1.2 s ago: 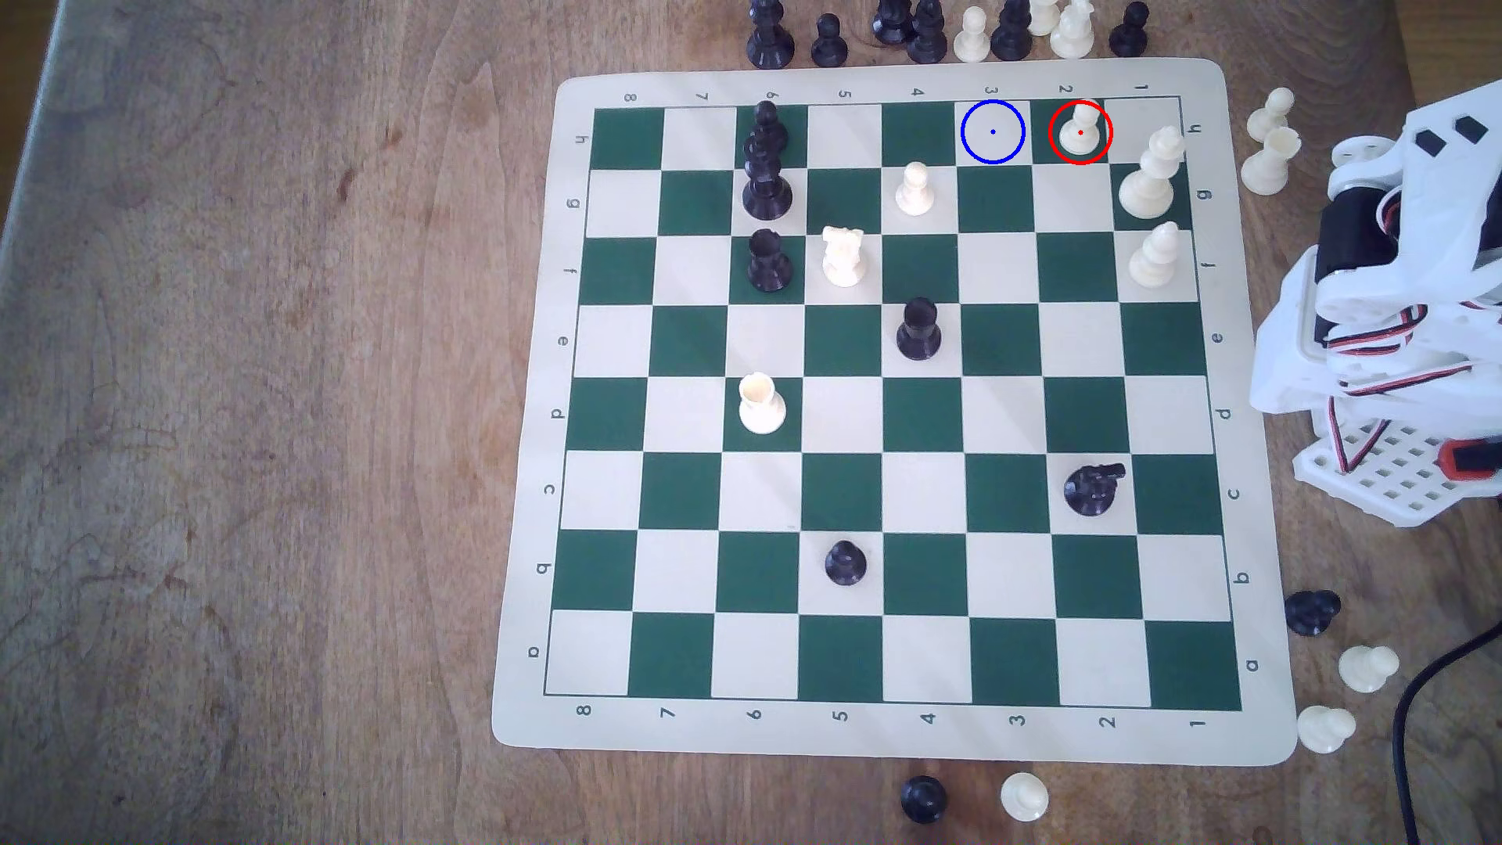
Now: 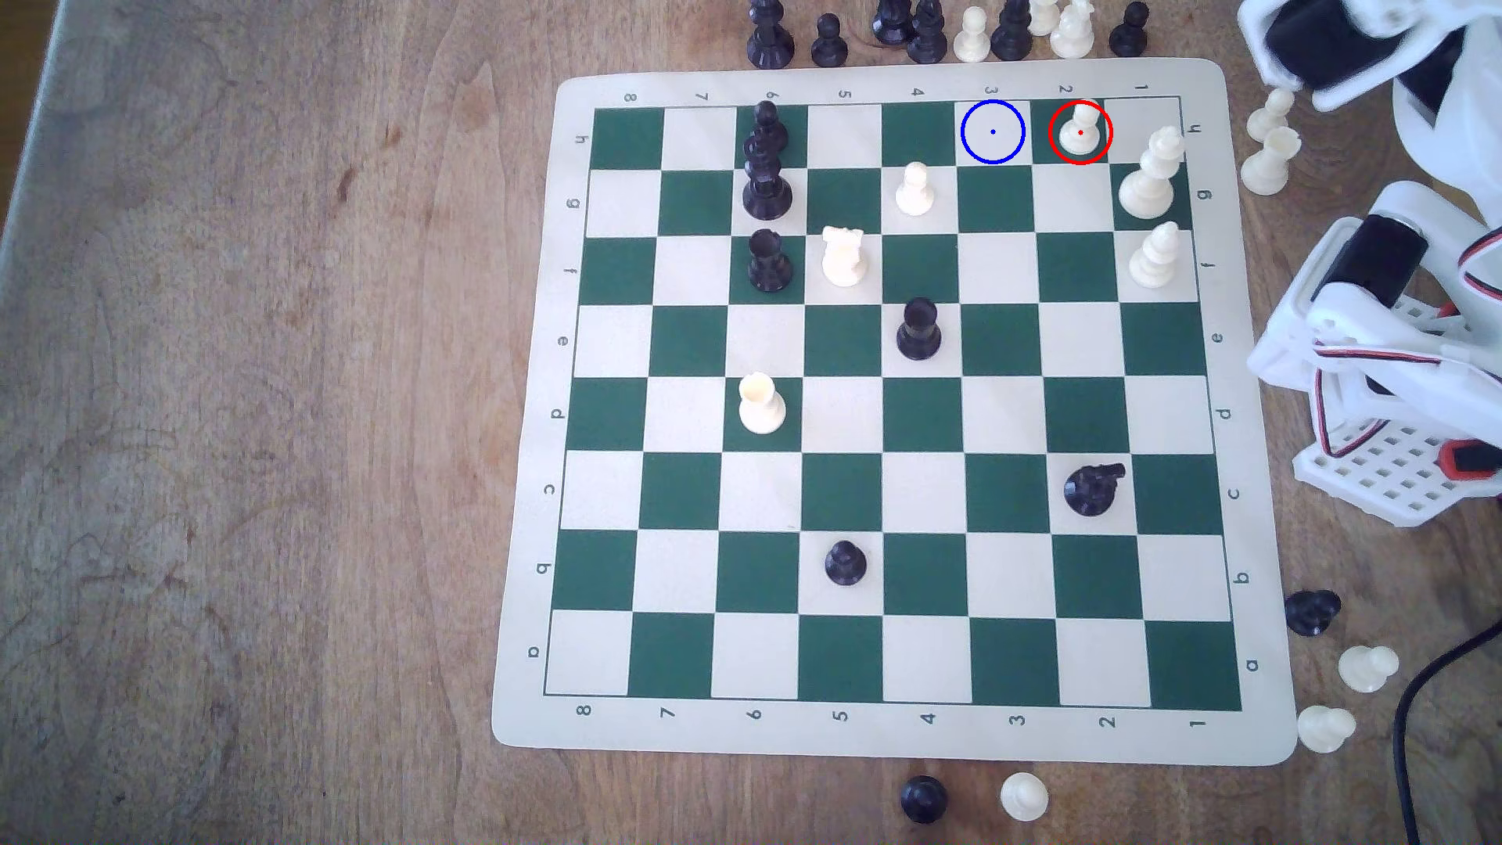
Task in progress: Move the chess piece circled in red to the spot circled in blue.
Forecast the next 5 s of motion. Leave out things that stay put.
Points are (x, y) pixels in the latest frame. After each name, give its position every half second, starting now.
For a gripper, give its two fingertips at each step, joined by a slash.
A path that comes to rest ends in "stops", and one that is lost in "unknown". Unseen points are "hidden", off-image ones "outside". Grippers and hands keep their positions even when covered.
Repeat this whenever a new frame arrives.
white pawn: (1080, 129) (1080, 129) (1080, 129) (1080, 129) (1080, 129) (1080, 129) (1079, 129) (1077, 129) (1075, 114) (1043, 103) (994, 124)
gripper: outside (1130, 20)/(1130, 20) (1103, 104)/(1122, 88) (1093, 106)/(1124, 80) (1089, 137)/(1116, 113) (1082, 146)/(1108, 121) (1070, 121)/(1094, 100) (1051, 121)/(1068, 105) (1050, 118)/(1058, 109) (1022, 93)/(1030, 84) (969, 125)/(976, 115)

